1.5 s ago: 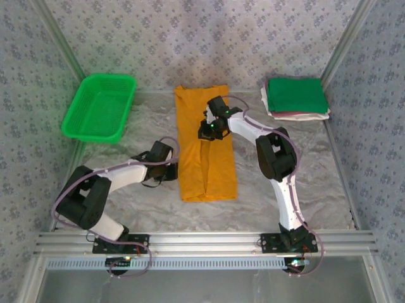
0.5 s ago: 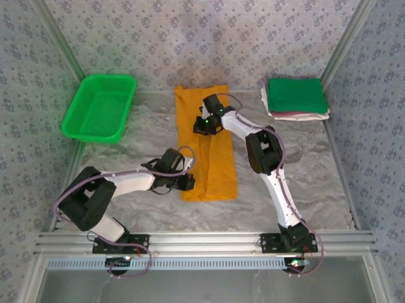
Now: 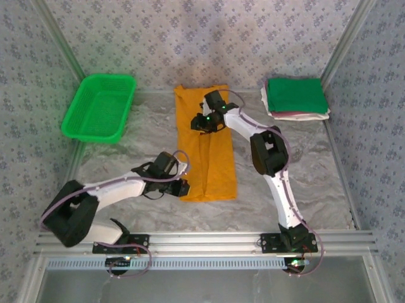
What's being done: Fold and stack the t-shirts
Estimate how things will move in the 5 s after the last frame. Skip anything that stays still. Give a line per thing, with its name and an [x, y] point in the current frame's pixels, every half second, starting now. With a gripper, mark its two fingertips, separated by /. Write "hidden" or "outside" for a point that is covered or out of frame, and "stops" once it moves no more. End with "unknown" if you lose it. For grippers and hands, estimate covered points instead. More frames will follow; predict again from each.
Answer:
robot's left gripper: [189, 191]/[189, 191] [171, 185]/[176, 183] [179, 194]/[185, 192] [181, 196]/[187, 194] [183, 194]/[189, 192] [179, 193]/[186, 191] [180, 194]/[185, 192] [181, 194]/[184, 193] [187, 191]/[187, 191] [183, 191]/[183, 191] [179, 202]/[179, 202]
robot's right gripper: [192, 128]/[198, 129] [218, 154]/[226, 155] [221, 164]/[229, 165] [224, 160]/[233, 161] [233, 171]/[243, 172] [233, 178]/[244, 180] [226, 189]/[236, 191] [227, 191]/[236, 193] [230, 191]/[239, 193] [229, 193]/[231, 193] [228, 200]/[228, 200]

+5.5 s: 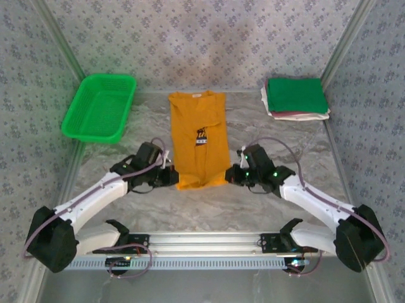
orange t-shirt: [199, 140] [199, 134] [199, 128] [199, 126] [199, 127] [199, 128] [199, 132] [199, 136] stops
robot's left gripper: [179, 180]/[179, 180] [176, 144]/[176, 144] [176, 125]/[177, 125] [164, 125]/[172, 124] [181, 154]/[185, 153] [179, 159]/[183, 158] [166, 158]/[176, 155] [163, 173]/[172, 169] [167, 175]/[175, 172] [168, 173]/[177, 169] [171, 169]/[177, 166]
robot's right gripper: [225, 177]/[226, 177] [224, 143]/[224, 143] [218, 122]/[220, 123] [223, 122]/[229, 125] [216, 147]/[219, 149] [218, 160]/[221, 161] [219, 155]/[227, 157] [234, 161]/[244, 163] stops

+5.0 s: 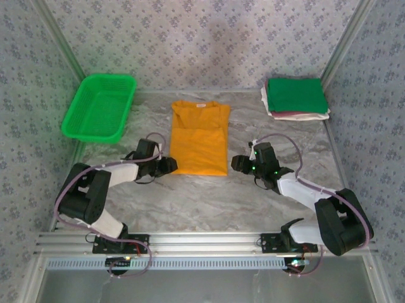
orange t-shirt: [199, 138] [199, 138] [199, 138] [199, 137] [198, 159] [197, 148] [195, 140] [199, 129] [200, 127] [200, 131] [199, 139]
robot's left gripper: [171, 169]/[177, 166] [174, 167]/[174, 167] [174, 168]/[174, 168] [174, 166]/[174, 166] [176, 191]/[176, 191] [167, 155]/[167, 155] [167, 136]/[167, 136] [162, 107]/[170, 102] [175, 121]/[184, 118] [180, 133]/[188, 131] [168, 156]/[176, 154]
robot's right gripper: [233, 161]/[244, 162] [227, 170]/[236, 172] [221, 172]/[229, 174] [223, 167]/[224, 167] [226, 189]/[226, 189] [227, 148]/[227, 148] [225, 132]/[225, 132] [223, 98]/[227, 100] [219, 117]/[225, 119] [211, 122]/[216, 123] [204, 159]/[209, 160]

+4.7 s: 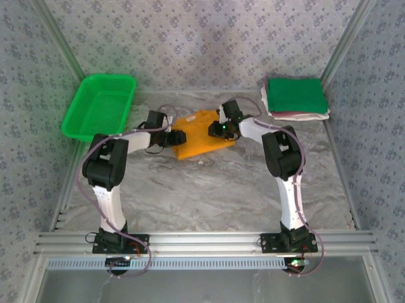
orange t-shirt: [201, 134] [198, 143] [195, 151] [193, 158] [193, 158] [194, 160] [194, 155] [192, 150] stops
robot's left gripper: [177, 142]/[185, 139] [164, 153]/[173, 151] [163, 133]/[174, 132] [169, 144]/[177, 144] [171, 145]/[178, 144] [173, 147]/[173, 147] [167, 139]/[167, 139] [160, 132]/[160, 132] [163, 122]/[166, 121] [161, 128]/[170, 127] [171, 153]/[178, 152]
robot's right gripper: [210, 133]/[214, 134] [203, 155]/[210, 157] [218, 140]/[226, 141] [215, 143]/[222, 144] [213, 149]/[222, 150] [218, 148]/[219, 148] [221, 139]/[222, 139] [217, 131]/[218, 131] [215, 122]/[219, 122] [212, 127]/[217, 127] [209, 156]/[213, 157]

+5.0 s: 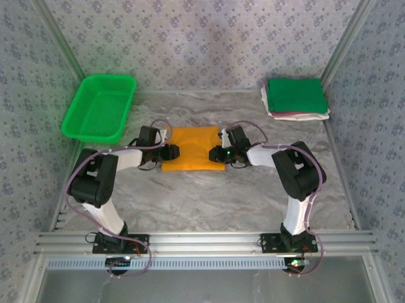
orange t-shirt: [193, 148] [193, 148] [193, 148] [191, 146] [225, 119] [260, 100] [273, 77] [283, 74] [283, 83] [285, 84] [288, 84]
robot's left gripper: [171, 153]/[178, 152] [169, 147]/[177, 146] [170, 147]/[177, 146] [169, 146]/[177, 144] [144, 129]/[159, 126] [141, 136]/[157, 132] [142, 140]/[158, 136] [142, 141]/[158, 138] [142, 143]/[157, 140] [142, 142]/[159, 138] [140, 140]/[158, 137]
robot's right gripper: [209, 156]/[213, 157] [217, 135]/[228, 138] [213, 146]/[225, 149] [207, 146]/[208, 146] [230, 116]/[231, 116] [275, 91]/[276, 90] [284, 71]/[285, 70] [295, 68]/[296, 67] [299, 76]/[300, 75] [308, 78]/[310, 77] [305, 77]/[325, 67]

